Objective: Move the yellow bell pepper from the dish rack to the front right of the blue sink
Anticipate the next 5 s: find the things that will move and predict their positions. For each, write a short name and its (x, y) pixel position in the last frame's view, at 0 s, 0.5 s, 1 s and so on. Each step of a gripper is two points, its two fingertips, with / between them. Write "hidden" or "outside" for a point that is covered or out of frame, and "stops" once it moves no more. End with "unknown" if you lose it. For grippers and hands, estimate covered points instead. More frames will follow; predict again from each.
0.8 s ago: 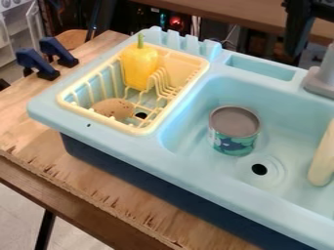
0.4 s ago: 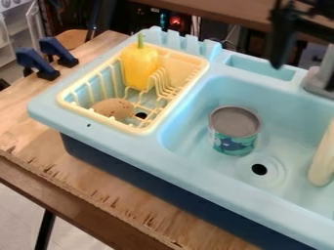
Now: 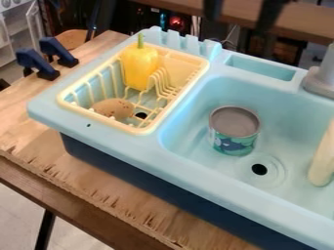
yellow bell pepper: (140, 65) (140, 65) (140, 65) (140, 65) (140, 65) (140, 65) (140, 65) (140, 65) (140, 61) (151, 25) (205, 52)
black robot gripper: (210, 20)/(260, 35) (170, 13)/(214, 26) (130, 5)/(168, 17) (118, 10)/(153, 20) (114, 21)/(147, 31) (114, 28)/(146, 38) (118, 40)/(151, 50) (122, 46)/(143, 52) (129, 44)/(140, 48) (149, 11)/(157, 11) (204, 35)/(212, 37)

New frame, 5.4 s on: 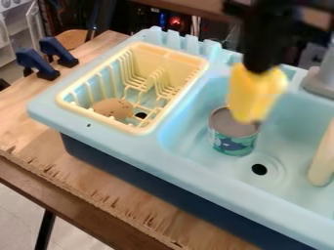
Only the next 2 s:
yellow bell pepper: (256, 91) (308, 155) (319, 181) (318, 187) (316, 194)
black robot gripper: (253, 70)/(261, 74) (310, 143)/(320, 147) (325, 170)/(332, 175) (315, 177)/(332, 186) (304, 183)/(332, 196)

